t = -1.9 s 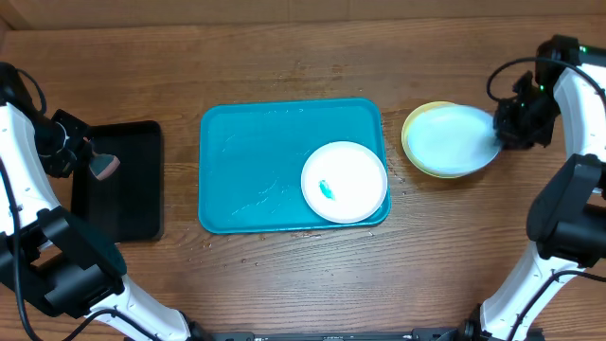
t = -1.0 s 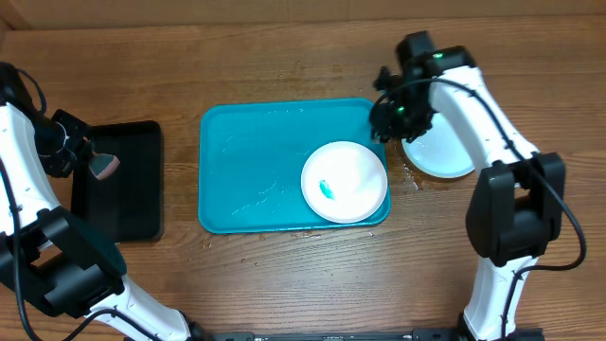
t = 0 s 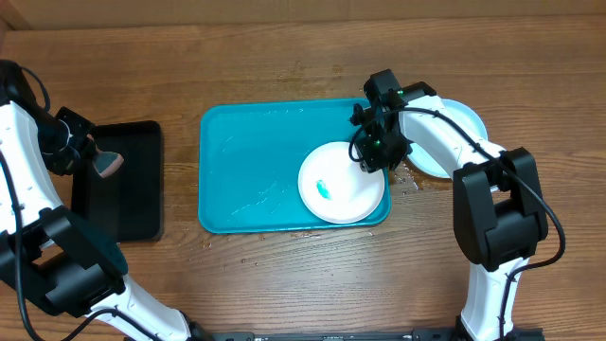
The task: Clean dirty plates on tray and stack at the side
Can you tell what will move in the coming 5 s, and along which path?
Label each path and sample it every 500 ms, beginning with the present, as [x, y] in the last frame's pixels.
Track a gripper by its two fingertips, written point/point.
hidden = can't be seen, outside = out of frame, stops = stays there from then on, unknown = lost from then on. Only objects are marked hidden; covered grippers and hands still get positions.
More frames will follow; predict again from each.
white plate: [341, 183] [317, 182] [293, 182] [284, 172] [284, 167] stops
green and pink sponge: [103, 160] [113, 154] [124, 148] [122, 160] [124, 185] [126, 200] [125, 200] [126, 200] [125, 196] [123, 189] [124, 189]
robot's left gripper: [96, 155]/[96, 155] [106, 147]/[106, 147] [131, 138]/[131, 137] [107, 157]/[107, 156] [114, 182]/[114, 182] [113, 200]/[127, 184] [110, 207]/[132, 182] [111, 205]/[131, 182] [122, 195]/[124, 193] [105, 189]/[121, 173] [108, 203]/[133, 178]
robot's right gripper: [363, 169]/[376, 164] [357, 177]/[367, 173] [331, 168]/[331, 168] [322, 161]/[325, 161] stops

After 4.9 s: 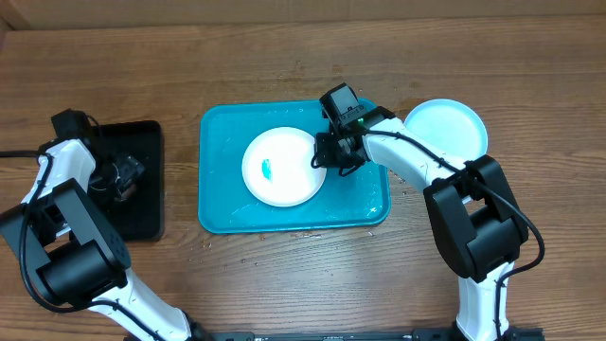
green and pink sponge: [124, 189] [123, 189] [121, 191] [121, 191] [122, 192] [122, 194] [120, 192] [134, 166] [187, 142] [235, 146] [267, 161]
robot's left gripper: [108, 208]/[137, 178] [118, 190]/[122, 187] [98, 193]/[129, 163] [107, 177]/[116, 169] [105, 202]/[134, 176] [102, 203]/[134, 174] [116, 187]/[117, 186] [125, 162]/[126, 162] [191, 137]/[191, 137] [239, 140]/[240, 140] [280, 155]/[280, 155]

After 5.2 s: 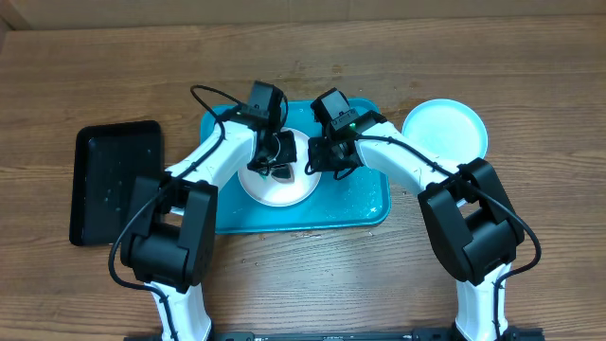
green and pink sponge: [280, 168] [263, 169] [277, 159] [273, 166] [259, 167] [272, 166] [274, 166] [275, 166] [277, 169] [269, 167] [255, 160]
robot's left gripper: [285, 160]/[285, 160] [243, 166]/[244, 166] [286, 148]/[286, 148] [278, 157]/[278, 157] [250, 156]/[250, 156] [273, 156]/[286, 154] [272, 155]/[280, 154] [275, 158]/[277, 158] [287, 161]/[287, 161] [256, 165]/[257, 165] [265, 149]/[266, 149]

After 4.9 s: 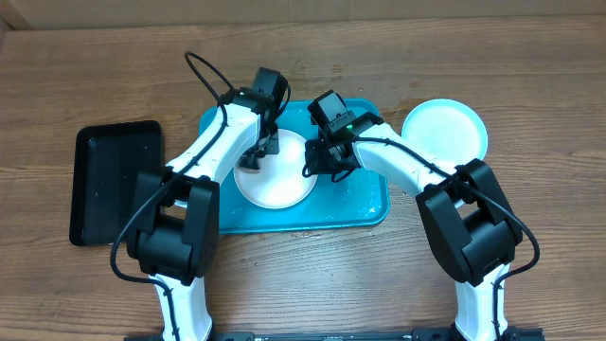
white plate: [276, 169] [276, 170] [275, 173] [283, 165] [294, 152] [303, 132] [299, 112] [294, 101] [307, 120] [398, 123] [447, 137]
green and pink sponge: [251, 159] [273, 164] [227, 160] [170, 156] [134, 178] [136, 188] [133, 186] stops
robot's left gripper: [252, 149]/[252, 149] [272, 158]/[272, 158] [217, 148]/[217, 148] [158, 151]/[158, 151] [127, 173]/[127, 172] [107, 196]/[131, 174] [94, 161]/[127, 127] stops
robot's right gripper: [318, 165]/[318, 165] [318, 165]/[318, 165] [317, 167]/[317, 167] [323, 153]/[323, 153] [334, 133]/[334, 133] [351, 114]/[351, 114] [305, 103]/[305, 103] [312, 94]/[312, 94] [324, 109]/[324, 109] [448, 121]/[448, 121] [485, 148]/[486, 148]

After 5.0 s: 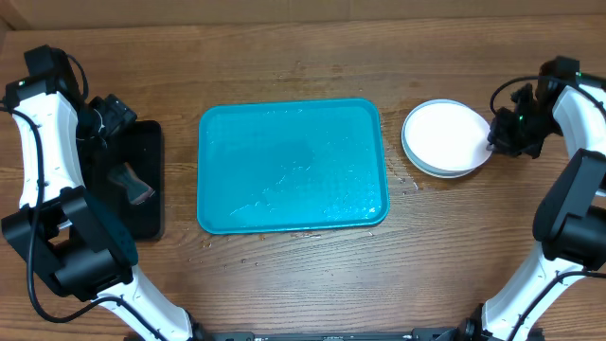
robot's left gripper: [98, 160]/[130, 126] [98, 160]/[130, 126] [98, 160]/[130, 126] [98, 160]/[130, 126] [98, 160]/[130, 126] [98, 160]/[130, 125] [98, 160]/[130, 125] [98, 160]/[130, 125] [98, 160]/[130, 125] [98, 160]/[130, 125] [102, 173]/[135, 139]
robot's right gripper: [485, 148]/[486, 148] [470, 142]/[489, 154] [451, 156]/[495, 173] [439, 187]/[484, 201] [436, 173]/[481, 181] [435, 210]/[482, 201] [428, 202]/[475, 186] [430, 195]/[477, 185] stops

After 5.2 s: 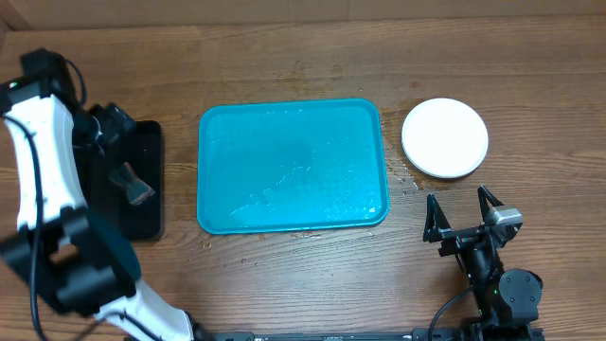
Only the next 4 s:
robot's left gripper: [95, 168]/[129, 133] [148, 149]/[200, 140] [157, 180]/[208, 174] [170, 193]/[217, 189] [175, 208]/[221, 203] [171, 200]/[221, 200] stops

